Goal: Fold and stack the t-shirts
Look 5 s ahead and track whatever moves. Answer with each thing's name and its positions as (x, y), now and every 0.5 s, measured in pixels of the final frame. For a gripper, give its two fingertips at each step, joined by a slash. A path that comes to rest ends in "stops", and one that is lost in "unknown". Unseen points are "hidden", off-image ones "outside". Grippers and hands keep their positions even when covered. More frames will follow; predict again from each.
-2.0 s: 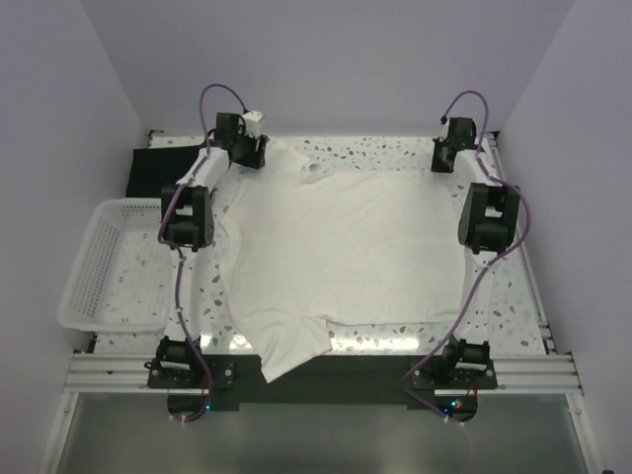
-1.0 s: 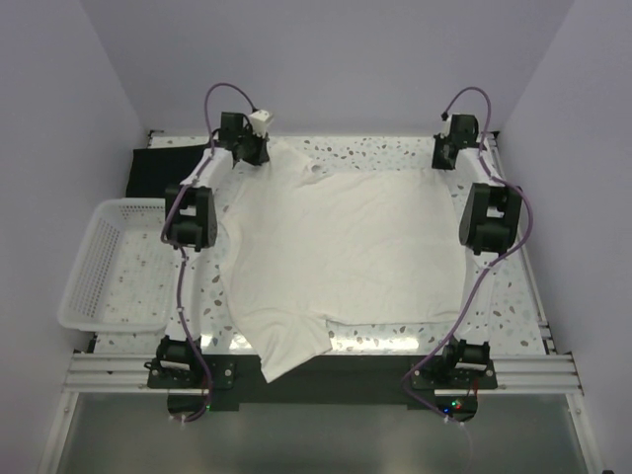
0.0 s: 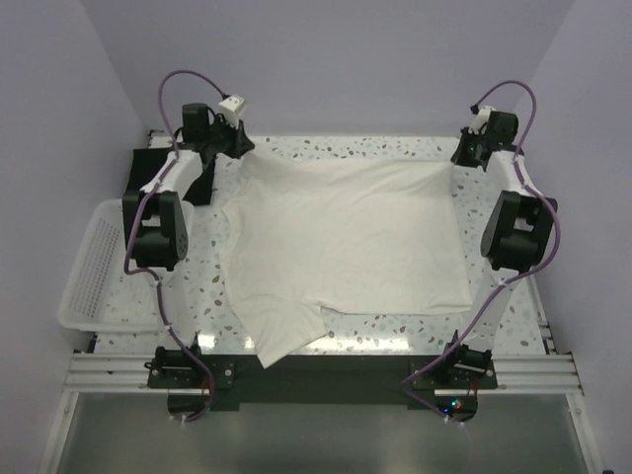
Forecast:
white t-shirt: (338, 247) (338, 257) (338, 267) stops
robot's left gripper: (253, 145)/(253, 145) (243, 161)/(243, 161) (241, 204)/(241, 204) (241, 220)/(241, 220) (240, 227)/(243, 230) (238, 199)/(245, 207) (239, 198)/(249, 208) (241, 198)/(249, 206) (241, 211)/(246, 217) stops
robot's right gripper: (453, 159)/(453, 159) (456, 174)/(456, 174) (454, 199)/(454, 199) (453, 212)/(453, 212) (447, 224)/(455, 222) (447, 204)/(459, 199) (428, 228)/(437, 219) (431, 236)/(438, 226) stops

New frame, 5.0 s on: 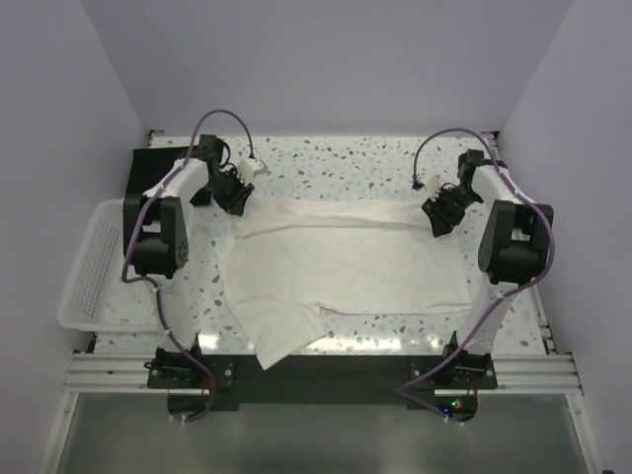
robot's left gripper: (238, 208)/(243, 214) (237, 208)/(242, 215) (242, 213)/(242, 213) (250, 249)/(250, 249) (249, 257)/(249, 268) (279, 234)/(282, 242) (255, 208)/(262, 219) (225, 177)/(238, 185) (226, 184)/(239, 190) (228, 198)/(241, 205) (223, 203)/(236, 209)
robot's right gripper: (434, 236)/(439, 228) (434, 236)/(439, 228) (434, 237)/(439, 230) (438, 234)/(440, 232) (441, 234)/(441, 234) (441, 234)/(441, 234) (440, 239)/(444, 233) (441, 204)/(452, 200) (451, 225)/(462, 225) (445, 240)/(453, 241) (450, 235)/(450, 235)

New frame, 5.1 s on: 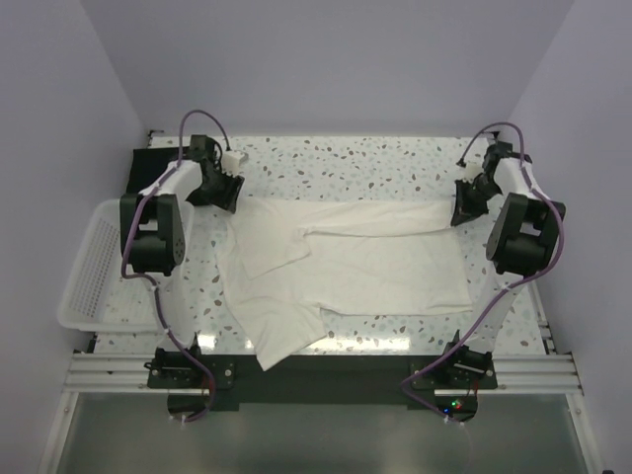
robot's left gripper: (222, 206)/(235, 211) (220, 209)/(232, 214) (224, 178)/(237, 184) (231, 192)/(238, 195) (231, 196)/(235, 197) (238, 200)/(239, 201) (229, 201)/(229, 201) (223, 205)/(229, 206) (229, 204)/(232, 204) (244, 231)/(244, 231) (240, 225)/(248, 228)
robot's right gripper: (453, 225)/(453, 225) (458, 236)/(458, 236) (458, 235)/(458, 235) (459, 233)/(459, 233) (460, 233)/(460, 233) (460, 233)/(460, 233) (460, 233)/(460, 233) (457, 231)/(463, 230) (436, 208)/(441, 206) (432, 221)/(435, 220) (404, 201)/(413, 198)

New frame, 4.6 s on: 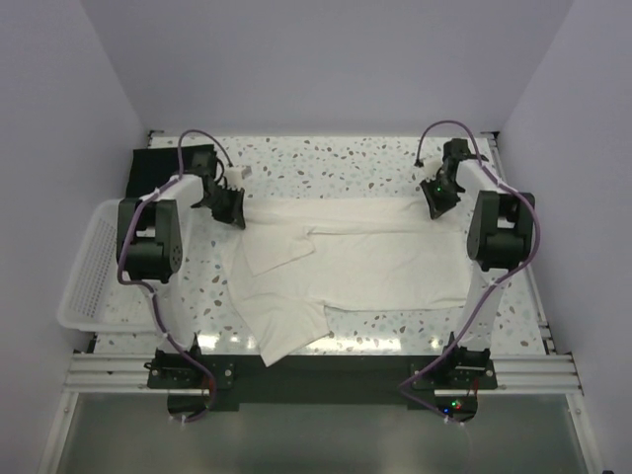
robot's left gripper: (244, 226)/(245, 226) (241, 238)/(249, 240) (246, 270)/(255, 274) (248, 273)/(258, 275) (253, 267)/(262, 268) (258, 268)/(258, 268) (257, 269)/(257, 269) (261, 272)/(261, 272) (262, 276)/(264, 278) (255, 229)/(261, 233) (249, 228)/(255, 231)
robot's right gripper: (432, 217)/(435, 216) (376, 198)/(384, 195) (314, 243)/(323, 242) (307, 242)/(316, 240) (308, 245)/(315, 244) (310, 246)/(310, 246) (311, 248)/(311, 248) (314, 250)/(314, 250) (317, 253)/(318, 253) (358, 220)/(364, 218) (421, 217)/(425, 215)

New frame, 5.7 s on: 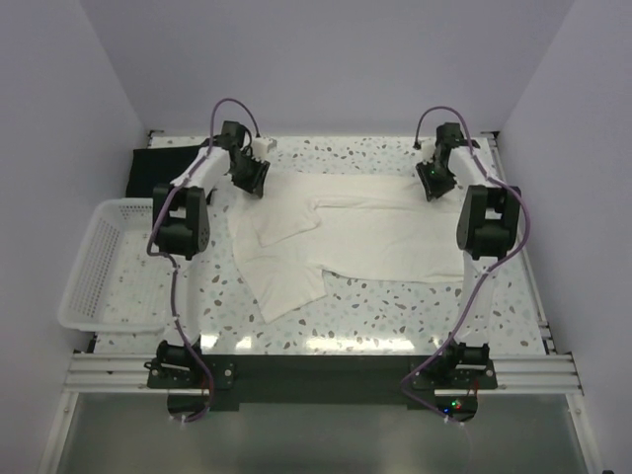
white t-shirt: (339, 235) (339, 234) (339, 234) (339, 234) (339, 234) (340, 233) (341, 233) (342, 234) (341, 241) (343, 236) (347, 225)
robot's left gripper: (255, 192)/(262, 196) (239, 141)/(260, 162) (252, 208)/(258, 237) (250, 236)/(250, 258) (247, 239)/(247, 261) (247, 253)/(246, 271) (260, 275)/(258, 292) (262, 286)/(261, 288) (254, 294)/(254, 294) (250, 270)/(250, 270) (257, 229)/(257, 229)
robot's right gripper: (429, 199)/(436, 197) (426, 158)/(455, 139) (440, 251)/(445, 233) (456, 281)/(457, 276) (455, 283)/(456, 276) (459, 274)/(459, 273) (459, 273)/(459, 273) (458, 273)/(458, 273) (463, 277)/(463, 277) (466, 270)/(466, 270) (466, 251)/(466, 251)

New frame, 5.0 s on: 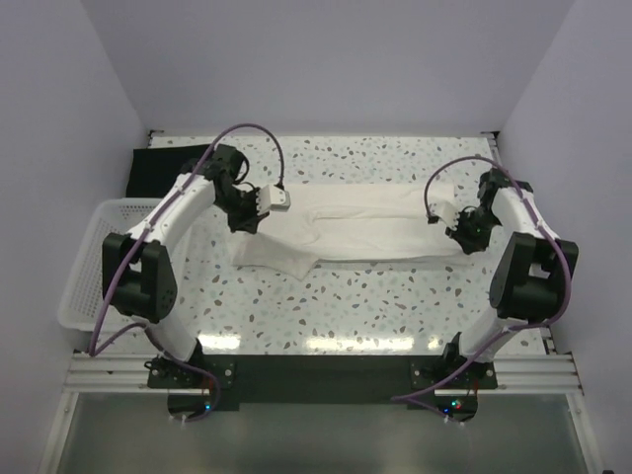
robot's left gripper: (256, 232)/(256, 232) (266, 202)/(266, 202) (263, 201)/(263, 201) (262, 198)/(262, 198) (253, 188)/(257, 201) (234, 223)/(244, 233) (232, 232)/(242, 242) (237, 245)/(237, 245) (239, 226)/(247, 233) (249, 224)/(259, 228) (251, 236)/(261, 237)
robot's right gripper: (466, 252)/(466, 252) (465, 243)/(465, 243) (462, 233)/(462, 233) (457, 229)/(457, 229) (462, 227)/(470, 211) (454, 248)/(467, 244) (460, 251)/(467, 249) (474, 258)/(474, 258) (457, 231)/(471, 225) (352, 226)/(365, 226) (307, 249)/(319, 253)

